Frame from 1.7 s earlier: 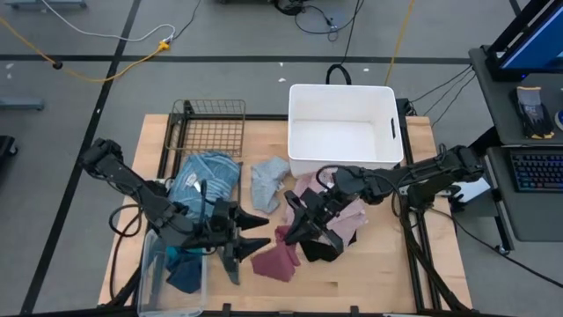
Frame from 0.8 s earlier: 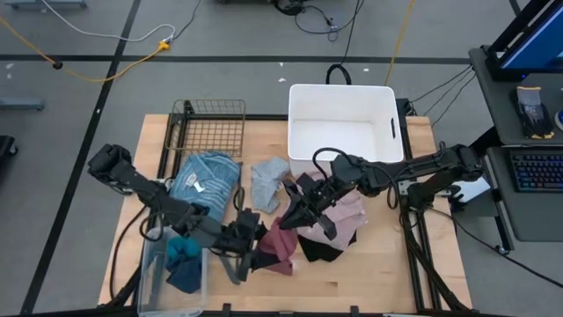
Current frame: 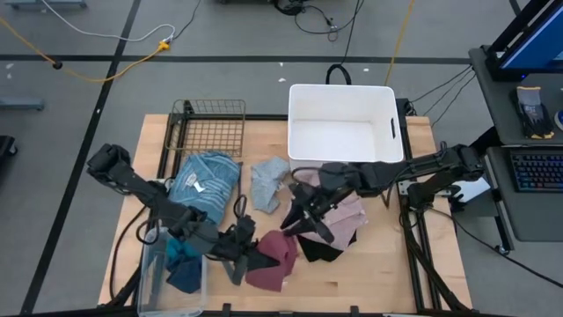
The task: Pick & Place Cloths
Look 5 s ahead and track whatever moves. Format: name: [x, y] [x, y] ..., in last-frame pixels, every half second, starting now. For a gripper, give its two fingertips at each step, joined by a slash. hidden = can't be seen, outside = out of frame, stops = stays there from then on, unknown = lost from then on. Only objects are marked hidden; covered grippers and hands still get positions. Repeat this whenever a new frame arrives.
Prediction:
maroon cloth: [274, 261] [245, 213] [220, 153] [216, 124] [217, 125] [214, 129] [216, 133] [216, 137] [221, 138] stops
robot's left gripper: [279, 264]/[279, 264] [258, 223]/[258, 223] [224, 130]/[224, 130] [219, 97]/[219, 97] [221, 97]/[221, 97] [226, 105]/[226, 105] [225, 116]/[225, 116] [228, 127]/[228, 127] [225, 126]/[229, 128] [224, 123]/[231, 129] [243, 151]/[246, 157]
robot's right gripper: [285, 235]/[281, 229] [308, 242]/[305, 233] [299, 238]/[295, 230] [289, 218]/[287, 210] [289, 215]/[287, 208] [287, 208]/[286, 201] [287, 208]/[286, 201] [287, 208]/[286, 201] [287, 208]/[286, 201] [288, 209]/[286, 202] [290, 212]/[288, 206]

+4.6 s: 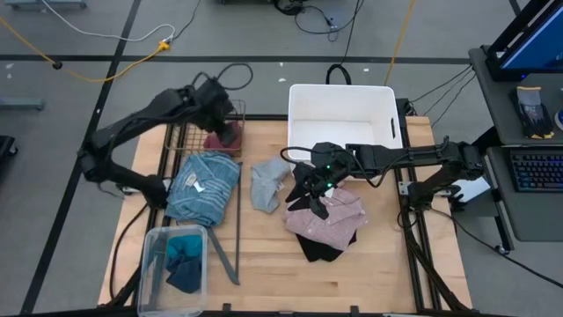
light blue-gray cloth: [268, 183] [268, 183] [268, 183] [268, 183] [268, 183] [268, 184] [268, 191] [267, 195] [266, 197] [265, 210] [265, 232]
robot's left gripper: [227, 126]/[232, 132] [247, 155]/[250, 161] [257, 172]/[259, 179] [262, 172]/[263, 179] [262, 187]/[263, 194] [260, 186]/[263, 197] [261, 200]/[261, 201] [261, 207]/[261, 207] [262, 199]/[262, 199] [269, 190]/[269, 190] [264, 183]/[264, 183]
robot's right gripper: [288, 209]/[286, 202] [292, 216]/[289, 209] [305, 238]/[302, 231] [312, 252]/[309, 245] [316, 259]/[313, 252] [316, 259]/[313, 252] [313, 256]/[311, 249] [311, 257]/[309, 249] [310, 257]/[307, 250] [309, 257]/[306, 250] [303, 257]/[299, 250]

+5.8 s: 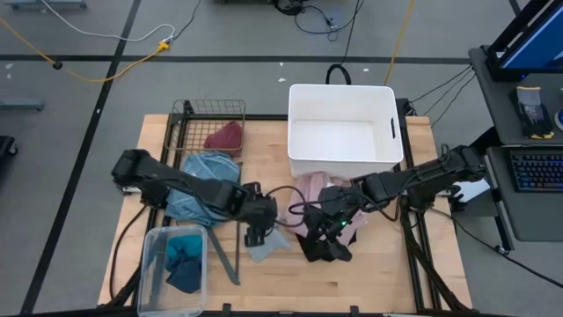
light blue-gray cloth: [265, 233] [265, 233] [264, 235] [263, 237] [265, 234] [257, 211] [232, 225] [238, 225] [253, 218] [255, 193] [236, 140]
robot's left gripper: [265, 209]/[266, 226] [270, 217]/[270, 235] [273, 225]/[271, 242] [272, 229]/[271, 237] [265, 231]/[265, 231] [252, 202]/[252, 202] [215, 210]/[215, 210] [201, 222]/[201, 222] [219, 212]/[219, 212] [259, 186]/[259, 186] [238, 127]/[238, 127]
robot's right gripper: [307, 258]/[303, 250] [312, 257]/[308, 250] [320, 259]/[317, 252] [327, 265]/[323, 258] [323, 272]/[319, 264] [302, 274]/[295, 265] [284, 240]/[278, 228] [283, 231]/[276, 212] [275, 230]/[270, 202] [278, 231]/[277, 201] [281, 239]/[280, 209]

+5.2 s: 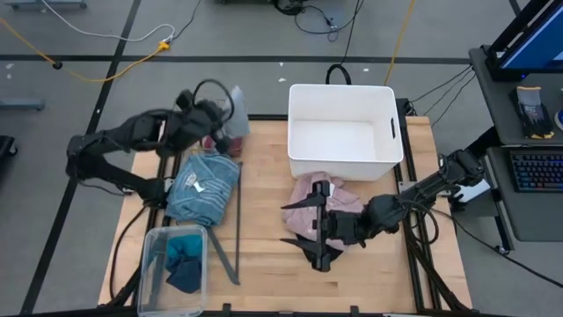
light blue-gray cloth: [229, 119] [217, 125] [204, 131] [198, 136] [202, 136] [204, 134] stops
robot's left gripper: [226, 109]/[226, 109] [204, 86]/[204, 86] [201, 109]/[201, 109] [200, 117]/[200, 117] [205, 120]/[209, 122] [206, 129]/[216, 135] [227, 143]/[229, 146] [243, 174]/[243, 174] [240, 189]/[240, 190] [245, 209]/[245, 210] [242, 212]/[242, 213]
robot's right gripper: [281, 238]/[282, 208] [281, 238]/[282, 208] [281, 237]/[281, 207] [280, 236]/[281, 207] [280, 236]/[281, 207] [279, 240]/[279, 211] [285, 252]/[286, 226] [297, 261]/[297, 236] [319, 281]/[316, 257] [320, 287]/[314, 266] [315, 284]/[310, 265]

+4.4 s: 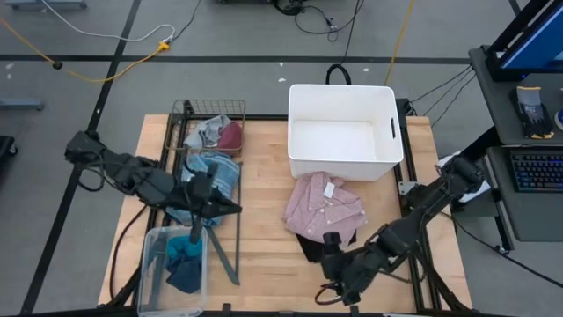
black cloth: [325, 241] [325, 241] [325, 241] [325, 241] [323, 243] [312, 246] [306, 244] [314, 235] [323, 225] [325, 216] [326, 213]
pink checked shirt: [324, 210] [324, 210] [324, 210] [324, 210] [323, 210] [316, 215] [310, 221] [310, 225] stops
robot's left gripper: [243, 208]/[243, 209] [243, 211]/[242, 212] [242, 212]/[242, 214] [242, 212]/[242, 214] [242, 212]/[242, 214] [242, 212]/[242, 214] [242, 212]/[242, 214] [242, 212]/[242, 214] [250, 216]/[249, 218] [272, 229]/[272, 231] [291, 242]/[289, 255]
robot's right gripper: [321, 286]/[316, 264] [315, 285]/[310, 266] [317, 276]/[313, 258] [318, 266]/[315, 248] [319, 257]/[318, 247] [305, 248]/[305, 248] [324, 225]/[324, 225] [347, 226]/[347, 226] [351, 222]/[351, 221] [344, 201]/[344, 201] [345, 200]/[345, 200]

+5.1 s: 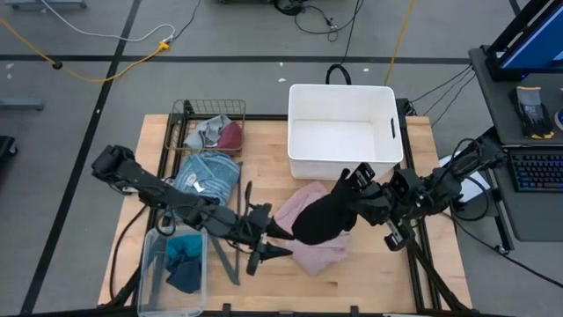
black cloth: [326, 212] [328, 210] [322, 213] [314, 195] [307, 178] [283, 191] [281, 195] [281, 196] [281, 203] [279, 220] [253, 252]
robot's left gripper: [294, 240]/[292, 253] [298, 234]/[296, 249] [301, 228]/[298, 245] [301, 214]/[300, 230] [300, 205]/[301, 221] [293, 191]/[299, 206] [286, 191]/[293, 207] [285, 192]/[292, 209] [289, 199]/[289, 200] [276, 235]/[276, 235] [244, 255]/[244, 255]
robot's right gripper: [345, 200]/[345, 200] [346, 202]/[346, 202] [340, 202]/[340, 202] [316, 187]/[316, 187] [310, 170]/[310, 170] [289, 177]/[289, 177] [286, 187]/[286, 187] [279, 194]/[279, 194] [277, 197]/[277, 197] [283, 194]/[284, 189] [292, 197]/[295, 187]

